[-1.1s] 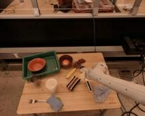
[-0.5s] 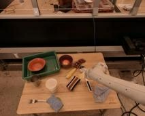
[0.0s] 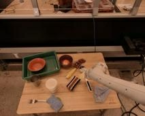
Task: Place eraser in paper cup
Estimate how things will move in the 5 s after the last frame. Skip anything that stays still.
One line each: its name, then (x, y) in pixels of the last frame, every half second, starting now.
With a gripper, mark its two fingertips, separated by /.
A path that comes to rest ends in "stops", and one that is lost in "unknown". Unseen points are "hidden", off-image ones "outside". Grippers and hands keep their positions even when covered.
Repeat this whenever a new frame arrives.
robot's right gripper: (93, 75)/(79, 76) (93, 75)/(79, 76) (93, 74)/(79, 76) (92, 71)/(79, 73) (92, 70)/(79, 71) (88, 73)/(73, 73) (85, 80)/(70, 76) (83, 83)/(69, 80) (81, 85)/(68, 82) (77, 83)/(72, 81) (75, 82)/(74, 82)

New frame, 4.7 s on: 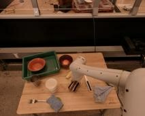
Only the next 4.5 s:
striped black, white and brown eraser: (75, 84) (76, 84) (80, 75) (71, 73) (62, 74) (59, 78) (57, 80) (55, 82) (53, 83) (53, 83)
robot's right gripper: (76, 82)/(73, 82) (76, 80)/(75, 80) (78, 72)/(78, 72) (70, 69)/(69, 69) (57, 69)/(57, 70) (55, 75)/(54, 76) (54, 76)/(53, 76) (51, 79)/(50, 79) (52, 79)/(47, 82) (55, 76)/(42, 85)

